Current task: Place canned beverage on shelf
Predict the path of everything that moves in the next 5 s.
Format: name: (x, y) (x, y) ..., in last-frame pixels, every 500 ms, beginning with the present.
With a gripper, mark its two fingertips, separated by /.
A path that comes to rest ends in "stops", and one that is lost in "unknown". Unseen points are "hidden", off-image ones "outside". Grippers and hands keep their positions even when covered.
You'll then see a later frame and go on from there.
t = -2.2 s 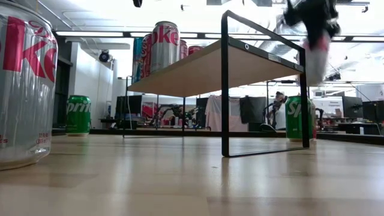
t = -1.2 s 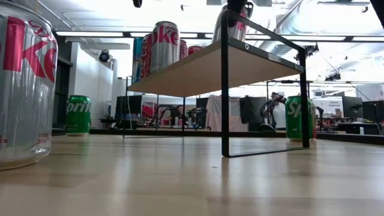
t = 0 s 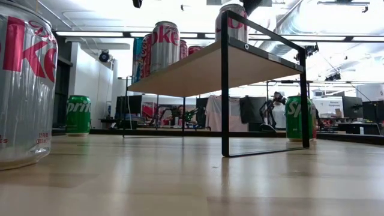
silver Diet Coke can: (232, 33) (232, 33) (229, 33) (219, 36) (203, 42) (196, 46) (193, 48) (191, 49) stops
robot's right gripper: (244, 1)/(244, 22) (280, 26)/(285, 43) (252, 44)/(253, 45) (232, 42)/(232, 42) (206, 48)/(206, 48) (218, 47)/(218, 47) (210, 51)/(210, 51) (201, 44)/(201, 44) (199, 43)/(199, 43) (230, 3)/(230, 3) outside

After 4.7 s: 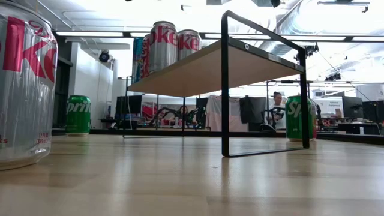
robot's left gripper: outside outside outside outside outside outside outside outside outside outside (78, 6)/outside
robot's right gripper: outside outside outside outside outside outside outside outside (236, 1)/(236, 1) (241, 12)/(241, 12) (247, 25)/(247, 25)

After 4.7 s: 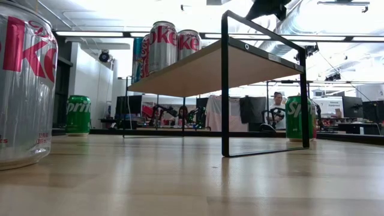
silver Diet Coke can: (19, 85) (19, 85) (19, 85) (19, 85) (20, 72) (53, 17) (180, 4) (184, 23) (186, 32) stops
robot's left gripper: outside (79, 16)/outside (67, 33)/outside (61, 60)/outside (54, 70)/outside outside outside (186, 19)/(183, 12) (189, 26)/(184, 20) stops
robot's right gripper: (245, 19)/(245, 19) (247, 26)/(247, 26) (250, 29)/(250, 29) (254, 33)/(254, 33) (255, 34)/(255, 34) (252, 29)/(252, 29) (239, 7)/(239, 7) outside outside (234, 5)/(234, 5) (233, 5)/(233, 5)

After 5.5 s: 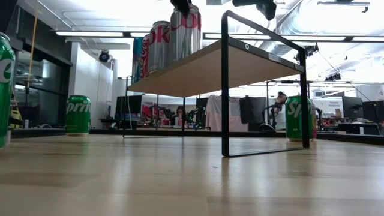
silver Diet Coke can: (185, 36) (185, 36) (186, 36) (186, 36) (185, 36) (192, 38) (200, 39) stops
robot's left gripper: (194, 16)/(189, 8) outside outside (172, 3)/(172, 3) (177, 13)/(177, 13) (176, 20)/(176, 20) (188, 36)/(188, 36) (190, 0)/(190, 0) (204, 19)/(204, 19) (205, 22)/(205, 22) (198, 30)/(198, 30)
robot's right gripper: (233, 4)/(233, 4) outside (213, 10)/(213, 10) (202, 33)/(202, 33) (195, 38)/(195, 38) (209, 28)/(209, 28) (216, 17)/(216, 17) (224, 37)/(224, 37) (215, 32)/(215, 32) (209, 33)/(209, 33) (216, 29)/(216, 29)

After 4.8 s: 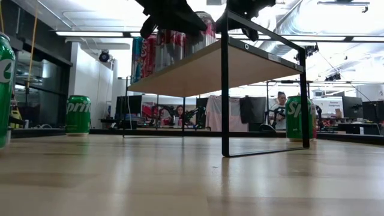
silver Diet Coke can: (200, 40) (203, 41) (205, 43) (207, 45) (209, 46) (215, 49) (217, 52) stops
robot's left gripper: (200, 28)/(200, 28) (193, 35)/(193, 35) (202, 15)/(202, 15) outside outside outside stops
robot's right gripper: (212, 30)/(212, 30) (224, 19)/(224, 19) outside (186, 20)/(186, 20) (198, 36)/(198, 36) (203, 44)/(203, 44) (203, 48)/(203, 48) (233, 60)/(233, 60) (223, 58)/(223, 58) (215, 51)/(215, 51) (236, 64)/(236, 64)

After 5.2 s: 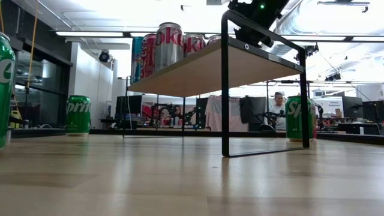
silver Diet Coke can: (217, 55) (215, 56) (213, 57) (211, 58) stops
robot's left gripper: outside outside outside outside outside outside outside outside outside outside (110, 19)/(120, 16)
robot's right gripper: (231, 62)/(231, 62) (222, 56)/(222, 56) (237, 54)/(237, 54) (228, 58)/(228, 58) (222, 56)/(222, 56) (220, 52)/(220, 52) (210, 60)/(210, 60) (205, 61)/(205, 61) (203, 58)/(203, 58) (217, 37)/(217, 37) (233, 37)/(233, 37)

